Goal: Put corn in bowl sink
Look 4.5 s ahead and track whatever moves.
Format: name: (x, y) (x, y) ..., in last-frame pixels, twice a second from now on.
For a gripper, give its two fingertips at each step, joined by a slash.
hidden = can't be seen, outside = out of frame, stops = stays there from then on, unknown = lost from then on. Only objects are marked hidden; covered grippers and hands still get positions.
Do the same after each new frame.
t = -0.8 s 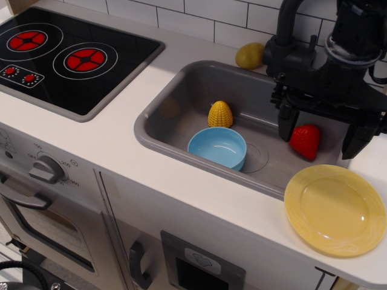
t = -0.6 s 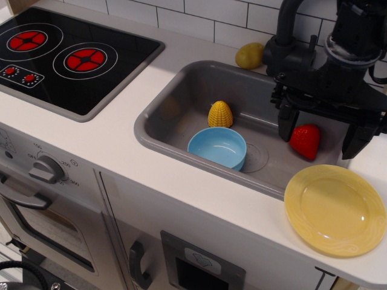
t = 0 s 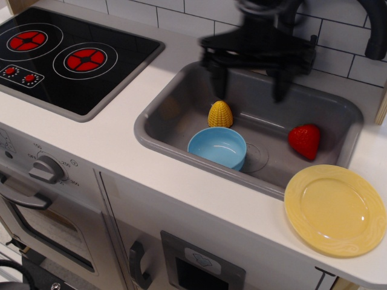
yellow toy corn: (220, 115) (220, 115) (220, 115) (220, 115) (220, 115) (222, 108) (230, 98) (218, 118) (197, 139) (208, 150)
black robot gripper: (221, 98)/(279, 101) (212, 102)/(262, 101) (213, 108)/(259, 108) (204, 115)/(247, 115) (202, 123)/(243, 123) (206, 118)/(241, 117) (215, 110)/(247, 108) (201, 131)/(236, 131) (178, 135)/(223, 135) (186, 127)/(235, 126)

